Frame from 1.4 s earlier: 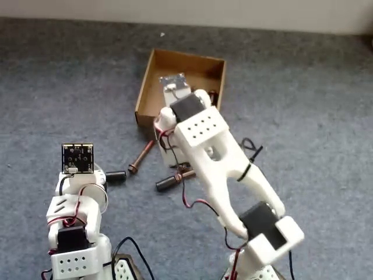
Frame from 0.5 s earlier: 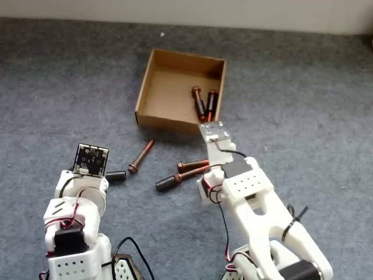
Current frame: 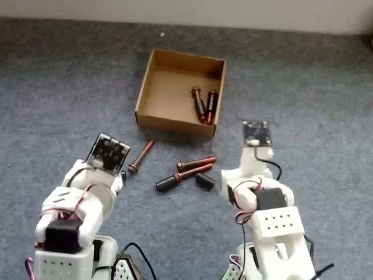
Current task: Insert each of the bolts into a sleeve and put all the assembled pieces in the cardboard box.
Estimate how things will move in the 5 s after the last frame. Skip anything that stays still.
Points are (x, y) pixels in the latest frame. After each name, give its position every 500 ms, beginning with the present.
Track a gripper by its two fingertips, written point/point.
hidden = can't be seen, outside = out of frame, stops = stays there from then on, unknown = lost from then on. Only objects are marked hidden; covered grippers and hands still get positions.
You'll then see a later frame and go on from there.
black sleeve: (205, 181) hidden hidden hidden hidden (205, 182) (206, 185) (206, 186) hidden hidden (224, 170)
left gripper: (105, 162)/(111, 164) (101, 162)/(107, 164) (96, 163)/(102, 164) (91, 163)/(97, 163) (91, 164)/(97, 165) (91, 165)/(97, 166) (91, 165)/(97, 166) (91, 165)/(97, 166) (91, 165)/(97, 166) (90, 165)/(96, 166) (104, 162)/(111, 164)
right gripper: (233, 180)/(248, 179) (222, 180)/(238, 176) (211, 181)/(229, 173) (200, 181)/(219, 170) (200, 182)/(217, 172) (200, 184)/(215, 174) (200, 186)/(213, 178) (203, 186)/(214, 179) (209, 182)/(220, 177) (214, 175)/(226, 172) (218, 168)/(230, 166)

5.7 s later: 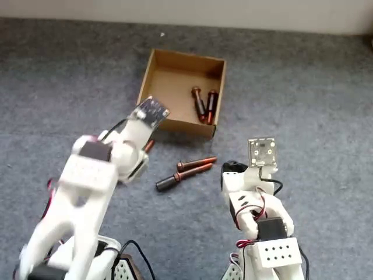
copper bolt: (142, 156) (140, 152) (138, 147) (136, 142) (133, 162) (133, 170) stops
left gripper: (131, 152)/(145, 166) (131, 149)/(143, 158) (132, 146)/(141, 150) (133, 143)/(139, 143) (130, 163)/(135, 159) (129, 170)/(138, 162) (127, 170)/(142, 161) (129, 167)/(137, 170) (131, 164)/(133, 180) (132, 166)/(131, 180) (129, 160)/(129, 167)

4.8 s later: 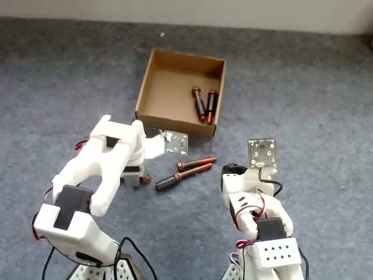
copper bolt: (133, 172) hidden hidden hidden (151, 133) (157, 139) (159, 141) (162, 145) (172, 149) (192, 148) (203, 138)
black sleeve: (232, 169) (232, 169) (232, 168) (214, 165) (191, 164) (171, 166) (166, 166) (166, 164) (173, 161) (191, 153) (203, 142)
left gripper: (133, 169)/(132, 177) (124, 147)/(125, 153) (121, 129)/(126, 134) (134, 127)/(144, 131) (146, 131)/(159, 133) (150, 137)/(165, 139) (153, 138)/(168, 140) (156, 143)/(171, 146) (162, 146)/(180, 154) (163, 147)/(190, 161) (151, 150)/(176, 161)
right gripper: (226, 166)/(238, 166) (226, 166)/(238, 166) (226, 165)/(238, 165) (206, 162)/(221, 159) (183, 162)/(198, 156) (163, 165)/(177, 156) (159, 165)/(171, 155) (159, 163)/(172, 153) (166, 158)/(180, 148) (184, 147)/(200, 139) (195, 135)/(212, 130)

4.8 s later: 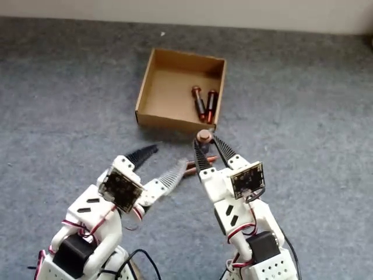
copper bolt: (203, 143) (202, 131) (201, 119) (200, 107) (190, 95) (187, 101) (158, 109) stops
black sleeve: (203, 146) (202, 135) (202, 123) (201, 111) (189, 97) hidden (160, 112) stops
left gripper: (158, 147)/(186, 160) (140, 153)/(161, 162) (121, 160)/(135, 165) (103, 166)/(109, 167) stops
right gripper: (195, 140)/(212, 135) (194, 129)/(211, 123) (193, 117)/(210, 111) (192, 106)/(209, 99) (181, 91)/(198, 89) (187, 97)/(203, 93) (185, 134)/(203, 129) (169, 170)/(190, 169) (164, 178)/(187, 180) (157, 178)/(179, 181) (159, 176)/(179, 179)

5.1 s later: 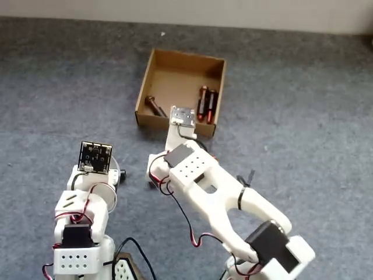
left gripper: (103, 166)/(109, 167) (98, 166)/(104, 167) (82, 164)/(88, 164) (80, 164)/(86, 164) (81, 164)/(87, 164) (81, 164)/(87, 164) (93, 163)/(99, 164) (127, 162)/(135, 166) (155, 168)/(166, 182) (183, 165)/(194, 187) (188, 164)/(197, 182)
right gripper: (160, 176)/(180, 179) (155, 176)/(174, 181) (153, 179)/(170, 184) (163, 181)/(174, 185) (171, 181)/(182, 180) (180, 181)/(190, 175) (236, 172)/(248, 171) (254, 169)/(266, 171) (263, 169)/(275, 172) (270, 169)/(281, 173) (270, 170)/(281, 174)

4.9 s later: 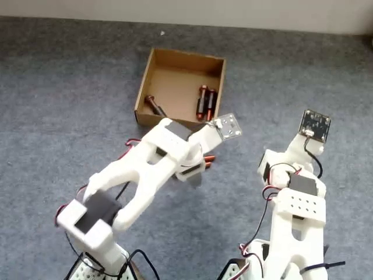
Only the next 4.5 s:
copper bolt: (191, 169) (189, 165) (187, 161) (185, 158) hidden hidden hidden (169, 150) (148, 148) (142, 153)
copper bolt: (195, 160) (194, 156) (192, 152) (191, 149) (191, 149) (191, 145) stops
left gripper: (189, 165)/(198, 184) (185, 160)/(192, 174) (180, 155)/(187, 163) (177, 151)/(185, 158) (185, 152)/(194, 173) (184, 152)/(189, 162) (176, 150)/(182, 157) (168, 148)/(175, 152) (144, 149)/(150, 145) (138, 154)/(144, 149)

